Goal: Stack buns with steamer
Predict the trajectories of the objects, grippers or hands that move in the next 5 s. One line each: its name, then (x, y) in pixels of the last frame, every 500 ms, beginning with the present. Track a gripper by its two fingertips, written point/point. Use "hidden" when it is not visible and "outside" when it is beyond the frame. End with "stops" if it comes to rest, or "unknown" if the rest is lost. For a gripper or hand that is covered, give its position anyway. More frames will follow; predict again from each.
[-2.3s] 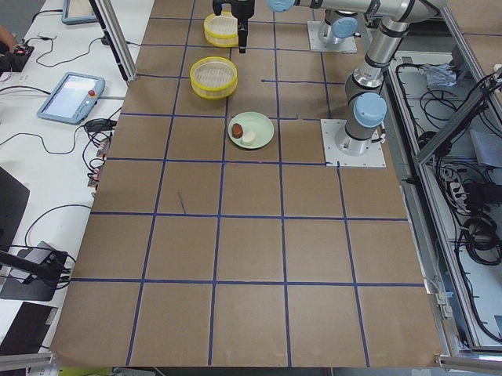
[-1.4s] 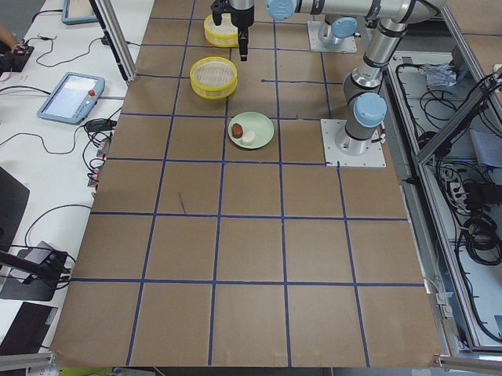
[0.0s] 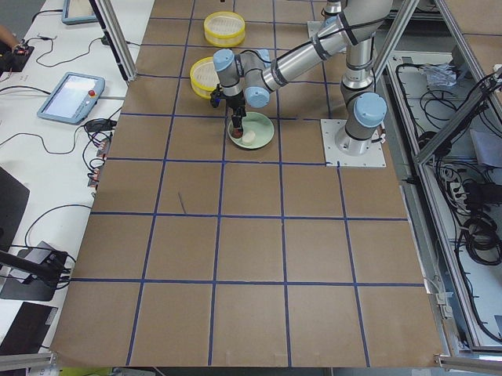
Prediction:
brown bun: (237, 130) (237, 130) (237, 129) (238, 125) (238, 121) (224, 94) (212, 73) (206, 70) hidden hidden hidden
yellow steamer basket: (224, 29) (224, 29) (224, 29) (224, 29) (224, 29) (223, 25) (221, 22) (217, 18) (213, 23) (211, 35) (208, 46)
robot's left gripper: (242, 131)/(244, 118) (239, 133)/(242, 121) (237, 134)/(239, 124) (237, 133)/(238, 126) (238, 120)/(238, 118) (229, 86)/(229, 85) (213, 72)/(212, 71) (213, 73)/(209, 61) (215, 72)/(212, 57) (220, 84)/(219, 68) (237, 111)/(237, 95)
robot's right gripper: (223, 3)/outside (223, 7)/outside (228, 14)/(229, 4) (229, 20)/(231, 10) (227, 20)/(228, 13) (227, 18)/(227, 17) (223, 12)/(223, 12) (220, 7)/(220, 6) (218, 7)/(219, 6) (218, 14)/(218, 13) (221, 33)/(221, 32)

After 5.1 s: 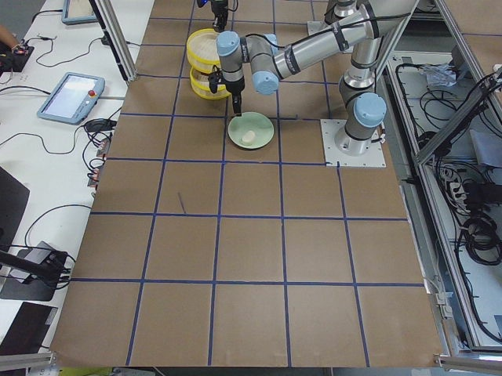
white bun: (249, 137) (249, 137) (248, 135) (247, 132) (246, 129) (239, 108) (230, 88) (223, 74) (215, 61) (206, 58) (200, 60)
yellow steamer basket: (207, 49) (210, 59) (211, 64) stops
robot's left gripper: (240, 116)/(240, 101) (247, 133)/(247, 119) (248, 140)/(249, 126) (249, 141)/(250, 130) (248, 133)/(248, 132) (240, 109)/(240, 108) (228, 81)/(227, 80) (219, 60)/(219, 58) (213, 58)/(212, 56) (216, 62)/(211, 48) (229, 54)/(224, 36)
robot's right gripper: (221, 39)/(222, 38) (223, 49)/(224, 48) (225, 54)/(226, 53) (225, 55)/(226, 54) (223, 54)/(224, 53) (224, 55)/(224, 54) (224, 56)/(225, 55) (221, 50)/(226, 42) (228, 15)/(232, 4) outside outside

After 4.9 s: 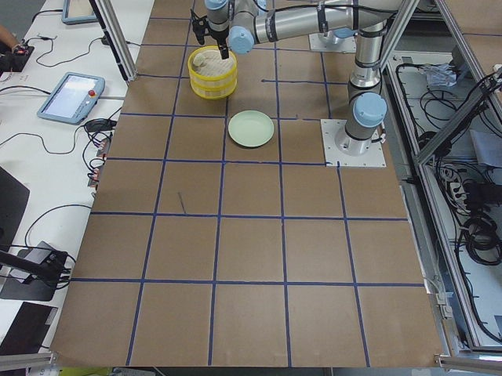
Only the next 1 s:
robot's left gripper: (225, 58)/(219, 39) (239, 55)/(236, 37) (247, 60)/(245, 45)

